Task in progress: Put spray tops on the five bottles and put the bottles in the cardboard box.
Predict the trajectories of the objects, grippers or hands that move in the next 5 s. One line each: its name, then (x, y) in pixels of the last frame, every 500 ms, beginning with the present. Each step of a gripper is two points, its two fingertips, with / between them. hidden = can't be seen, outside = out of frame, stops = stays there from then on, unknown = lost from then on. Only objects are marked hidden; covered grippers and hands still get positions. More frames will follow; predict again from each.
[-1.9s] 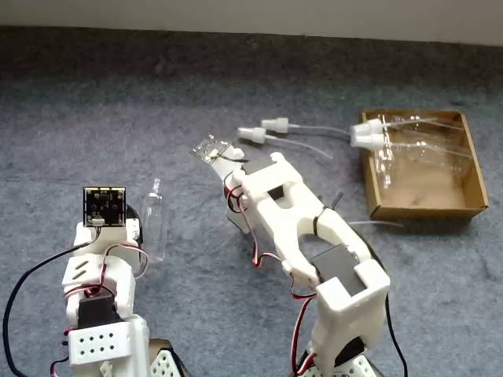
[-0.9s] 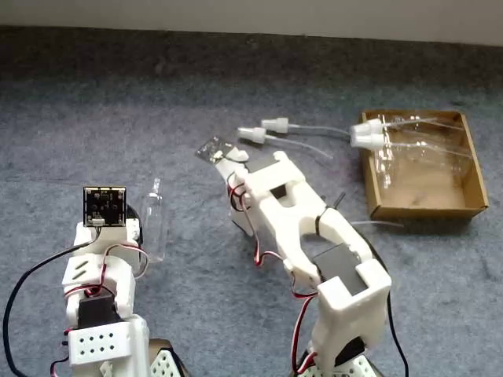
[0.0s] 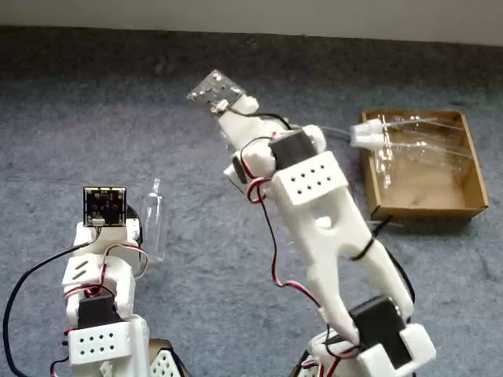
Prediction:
clear plastic bottle: (253, 159) (333, 148) (353, 177) (350, 187) (376, 194) (385, 195) stops
white spray top with tube: hidden (273, 141) (273, 141) (273, 141) (273, 141) (273, 141) (273, 141) (273, 141) (273, 140) (279, 132) (281, 129)
left gripper: (118, 204)/(127, 204) (118, 204)/(127, 204) (112, 215)/(124, 218) (95, 229)/(120, 238) (103, 197)/(131, 217) (165, 180)/(181, 205) (208, 142)/(215, 171) (232, 125)/(237, 158) (243, 118)/(249, 151) (248, 121)/(253, 150) (249, 131)/(252, 157)
right gripper: (236, 168)/(271, 147) (307, 154)/(354, 135) (329, 171)/(377, 160) (325, 182)/(367, 173) (354, 184)/(394, 185) (363, 184)/(403, 188) stops

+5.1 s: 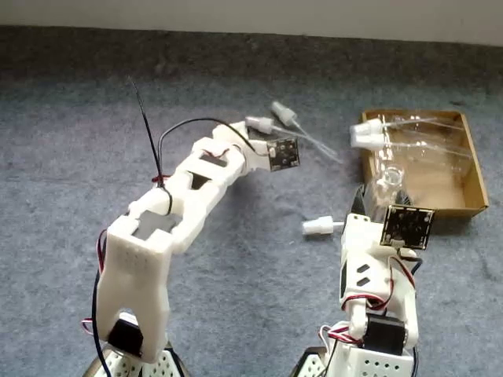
clear plastic bottle: (387, 195) (377, 194) (375, 196) (391, 193) (392, 193) (389, 196) stops
white spray top with tube: (281, 131) (281, 131) hidden (281, 131) (281, 130) (281, 129) (274, 148) (262, 182) (251, 215) stops
white spray top with tube: (299, 126) (299, 126) (299, 126) hidden (298, 127) (297, 127) (292, 140) (283, 161) (274, 181) stops
left gripper: (248, 135)/(251, 160) (266, 96)/(266, 120) (301, 93)/(300, 115) (311, 98)/(310, 117) (316, 102)/(315, 120) (313, 111)/(312, 128) (303, 126)/(302, 143) (287, 144)/(287, 162) (271, 163)/(272, 181) (247, 168)/(253, 184) (225, 176)/(237, 189)
right gripper: (364, 184)/(404, 188) (357, 183)/(397, 186) (354, 187)/(394, 190) (369, 182)/(409, 188) (370, 183)/(411, 189) (368, 187)/(408, 192) stops

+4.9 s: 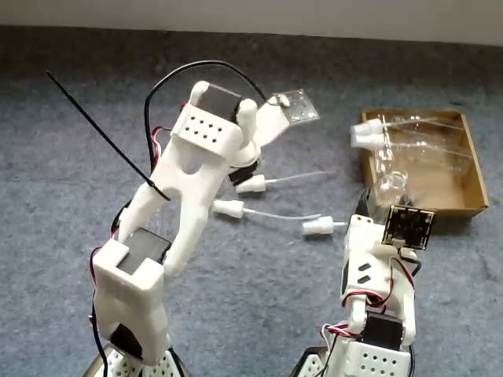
white spray top with tube: (252, 212) (252, 212) (252, 212) (252, 212) (252, 212) (252, 212) (252, 212) (252, 212) (251, 216) (245, 231) (245, 231)
left gripper: (228, 172)/(238, 186) (215, 194)/(231, 200) (217, 210)/(234, 207) (235, 227)/(292, 172) (216, 221)/(261, 153) (220, 222)/(256, 170) (222, 222)/(253, 179) (218, 224)/(249, 185) (216, 237)/(241, 210) (217, 237)/(238, 215) (215, 232)/(236, 212)

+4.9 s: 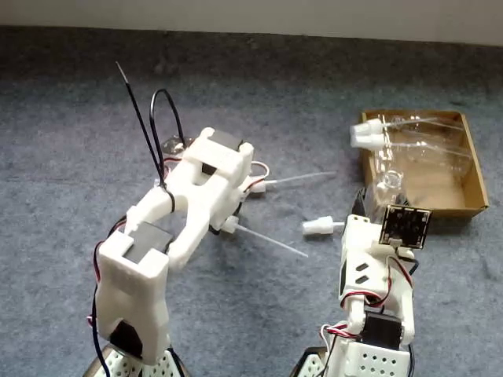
clear plastic bottle: (384, 198) (384, 198) (384, 198) (384, 198) (384, 198) (384, 198) (384, 198) (384, 198) (380, 197) (360, 193) (341, 189)
white spray top with tube: (245, 231) (242, 230) (229, 227) (202, 223) (191, 221) (190, 221) (191, 221) (192, 222) (194, 217) (199, 191) (210, 163)
left gripper: (216, 235)/(237, 214) (213, 222)/(232, 206) (205, 209)/(224, 201) (190, 199)/(212, 199) (183, 194)/(209, 197) (181, 205)/(208, 209) (182, 212)/(206, 216) (185, 212)/(206, 216) (188, 206)/(207, 210) (193, 170)/(213, 173) (202, 135)/(226, 138)
right gripper: (362, 188)/(402, 192) (362, 188)/(402, 192) (362, 188)/(402, 192) (362, 188)/(402, 192) (362, 188)/(402, 192) (362, 188)/(402, 192) (362, 188)/(402, 192) (362, 188)/(402, 192) (358, 187)/(399, 191) (338, 182)/(381, 184) (318, 178)/(363, 178)

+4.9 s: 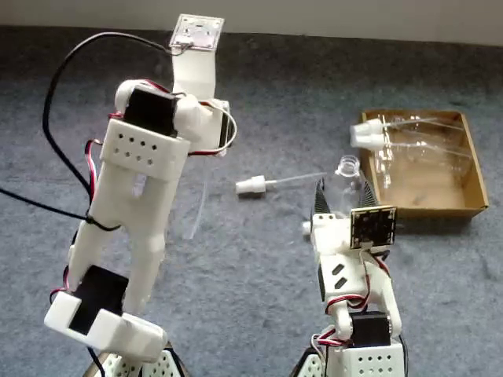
clear plastic bottle: (344, 189) (327, 190) (311, 190) (297, 191) stops
white spray top with tube: (204, 170) (235, 133) (266, 96) (292, 70) (294, 89) (296, 108) (294, 139) (298, 152) (299, 160) (300, 167) (300, 172)
left gripper: (196, 141)/(219, 145) (225, 107)/(254, 112) (254, 73)/(290, 79) (277, 51)/(318, 58) (281, 72)/(318, 80) (284, 93)/(318, 103) (282, 126)/(312, 137) (286, 140)/(316, 151) (287, 148)/(318, 160) (288, 155)/(318, 168) (288, 160)/(319, 176)
right gripper: (321, 178)/(366, 179) (304, 178)/(348, 176) (286, 178)/(330, 173) (271, 178)/(316, 170) stops

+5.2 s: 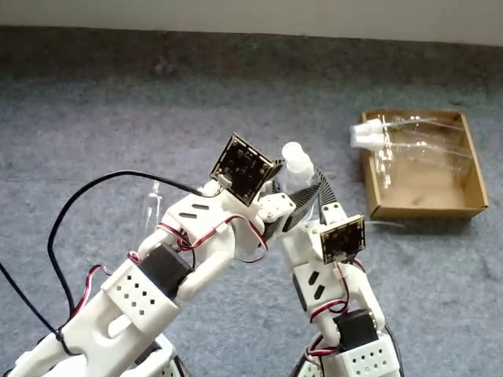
clear plastic bottle: (299, 191) (299, 191) (299, 191) (300, 191) (300, 191) (300, 191) (310, 188) (323, 186) (358, 183) (399, 180) (420, 178)
white spray top with tube: (300, 170) (300, 170) (301, 169) (302, 167) (303, 166) (303, 166) (313, 163) (327, 162) (364, 159) (407, 156) (428, 155)
left gripper: (286, 160)/(321, 182) (284, 160)/(320, 183) (277, 171)/(312, 188) (268, 172)/(302, 192) (239, 162)/(274, 182) (187, 152)/(211, 161) (160, 180)/(174, 185) (165, 200)/(177, 202) (169, 205)/(180, 205) stops
right gripper: (274, 176)/(317, 167) (274, 176)/(317, 167) (275, 176)/(317, 167) (276, 176)/(318, 167) (276, 176)/(319, 167) (276, 176)/(318, 167) (285, 173)/(330, 167) (300, 170)/(344, 166) (337, 162)/(382, 161) (379, 154)/(426, 155) (402, 149)/(452, 152)

